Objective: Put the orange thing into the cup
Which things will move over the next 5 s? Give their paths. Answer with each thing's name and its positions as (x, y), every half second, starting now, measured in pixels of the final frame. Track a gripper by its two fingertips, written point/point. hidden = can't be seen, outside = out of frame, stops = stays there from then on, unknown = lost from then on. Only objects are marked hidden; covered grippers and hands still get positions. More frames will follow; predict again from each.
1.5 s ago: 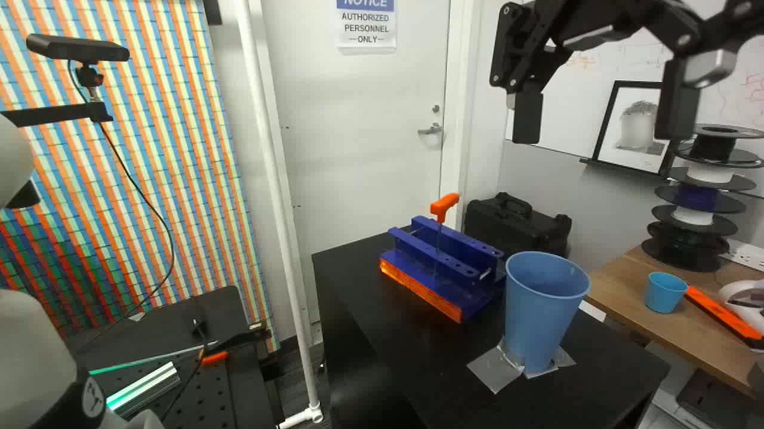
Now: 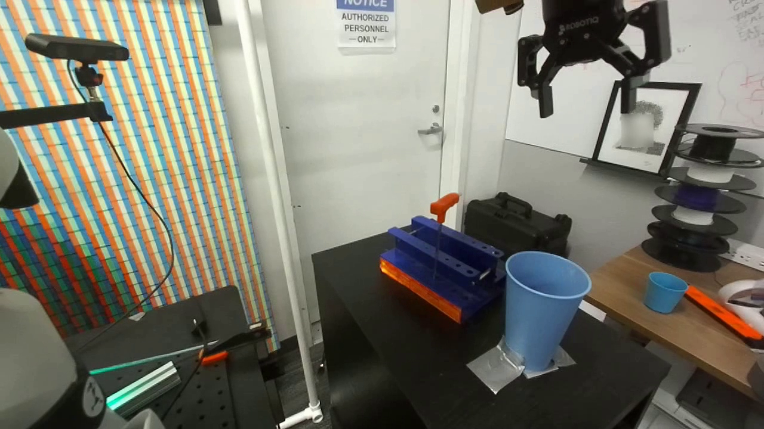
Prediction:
orange T-handle hex key: (442, 222) (442, 222) (442, 222) (442, 222) (442, 222) (442, 222) (446, 211) (455, 182) (463, 152) (480, 165) (502, 207)
blue and orange tool rack: (443, 268) (443, 268) (443, 268) (443, 268) (443, 268) (444, 269) (447, 269) (452, 268) (457, 267) stops
gripper: (629, 113)/(552, 119) (533, 122)/(480, 116) (481, 144)/(434, 135) (473, 179)/(424, 170) (471, 204)/(421, 196) (461, 219)/(431, 213) (452, 224)/(441, 221) (464, 210)/(451, 208) (475, 156)/(462, 156) (499, 123)/(483, 124) (551, 142)/(532, 144)

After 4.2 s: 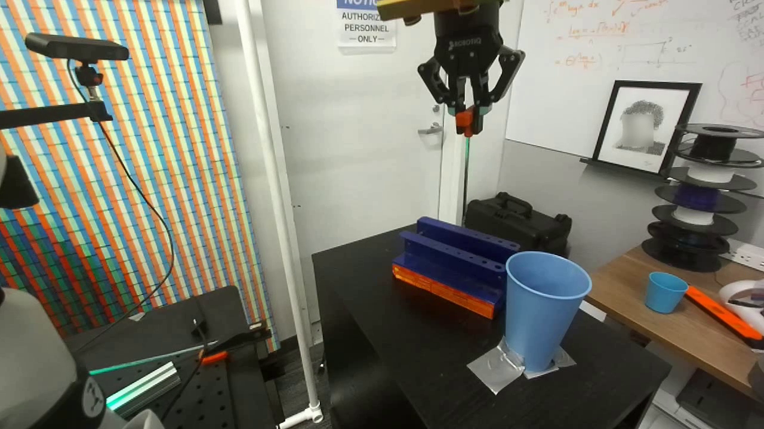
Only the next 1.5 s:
orange T-handle hex key: (467, 141) (489, 182) (511, 223) (529, 256)
gripper: (478, 135)/(464, 135) (529, 128)/(511, 130) (552, 157)/(533, 158) (558, 197)/(520, 194)

